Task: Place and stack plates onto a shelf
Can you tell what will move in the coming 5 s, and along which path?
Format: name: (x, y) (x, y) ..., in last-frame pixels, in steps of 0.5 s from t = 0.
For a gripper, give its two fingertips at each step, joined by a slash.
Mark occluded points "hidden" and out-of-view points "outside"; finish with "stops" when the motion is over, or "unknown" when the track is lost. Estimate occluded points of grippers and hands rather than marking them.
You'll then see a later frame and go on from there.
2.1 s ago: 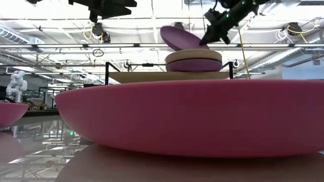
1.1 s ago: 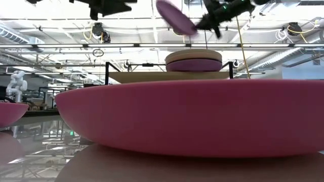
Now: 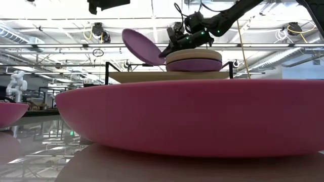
purple plate: (144, 48) (146, 55) (148, 63) (146, 65) (145, 70) (145, 72) stops
robot's left gripper: (130, 0)/outside (130, 0)/outside (130, 0)/outside (130, 0)/outside (130, 1)/outside (134, 3)/outside (155, 29)/(154, 30) (160, 43)/(154, 48) (148, 61)/(141, 67) (144, 81)/(133, 88) (143, 113)/(136, 120)
robot's right gripper: (162, 54)/(162, 54) (164, 58)/(164, 58) (167, 64)/(167, 64) (165, 61)/(166, 62) (165, 41)/(167, 43) outside outside (224, 4)/(220, 10) (228, 9)/(223, 15) (228, 5)/(223, 11) (228, 6)/(223, 12)

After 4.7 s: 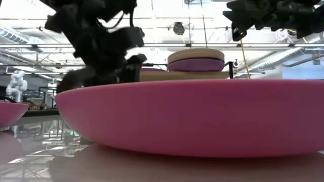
black plate: hidden hidden hidden (149, 38) (147, 50) (144, 65) stops
robot's left gripper: (145, 103)/(132, 113) (143, 110)/(142, 111) (135, 31)/(135, 31) (137, 32)/(136, 33) (141, 61)/(140, 61) (137, 67)/(137, 67) (136, 68)/(135, 68) (132, 66)/(132, 66) (131, 64)/(131, 64) (134, 50)/(132, 51) outside
robot's right gripper: (228, 5)/(223, 11) (228, 6)/(223, 12) outside outside outside outside outside outside outside outside outside

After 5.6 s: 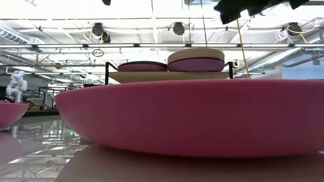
pink plate: (211, 117) (212, 111) (213, 105) (208, 117) (208, 117) (208, 117) (197, 109) (182, 93) (164, 45) (151, 5) (141, 32)
robot's right gripper: (224, 1)/(218, 6) (238, 45)/(224, 48) (248, 75)/(221, 70) (257, 79)/(227, 74) (273, 73)/(241, 69) (292, 101)/(255, 85) (285, 111)/(257, 97) (256, 104)/(255, 103) (194, 51)/(194, 51) (162, 8)/(162, 8) (154, 32)/(154, 32)

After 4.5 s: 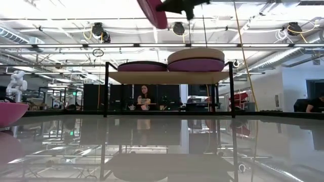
pink plate: (151, 5) (141, 32) (144, 45) (144, 51) (145, 56) (144, 61) (144, 64) stops
robot's left gripper: outside outside outside outside outside outside outside outside (128, 34)/(126, 30) (69, 76)/(60, 71) (32, 102)/(17, 99)
robot's right gripper: (162, 8)/(162, 8) (154, 32)/(154, 32) (155, 46)/(155, 46) (157, 49)/(157, 49) (159, 51)/(159, 50) (159, 50)/(159, 49) (168, 15)/(168, 15) (212, 11)/(209, 14) outside outside outside

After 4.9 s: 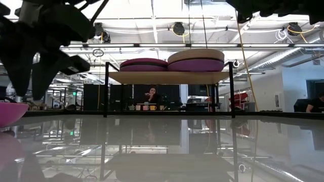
pink plate: (5, 114) (5, 114) (5, 114) (21, 73) (102, 30) (147, 29) (146, 45) (145, 56) (145, 58) (144, 60) (144, 61)
robot's left gripper: (37, 98)/(23, 95) (30, 103)/(14, 100) (24, 119)/(8, 117) (36, 106)/(35, 106) (123, 32)/(123, 32) (135, 34)/(135, 34) (134, 54)/(134, 54) (130, 59)/(131, 58) (130, 53)/(133, 50) (129, 12)/(129, 11) (119, 7)/(119, 7)
robot's right gripper: outside outside outside outside outside (233, 0)/(227, 5) outside/(227, 3) outside/(227, 3) outside/(227, 4) outside/(235, 1) outside

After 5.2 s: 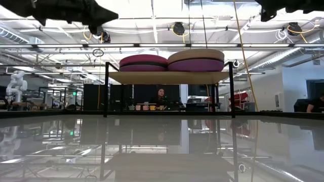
robot's left gripper: (118, 15)/(118, 15) (104, 14)/(104, 14) (92, 25)/(92, 25) (89, 28)/(89, 28) (89, 26)/(89, 26) (89, 35)/(89, 35) (89, 40)/(89, 40) stops
robot's right gripper: outside outside outside/(269, 5) (272, 5)/(268, 9) (268, 13)/(268, 13) (266, 23)/(266, 24) (262, 34)/(262, 34) (261, 40)/(261, 40) stops

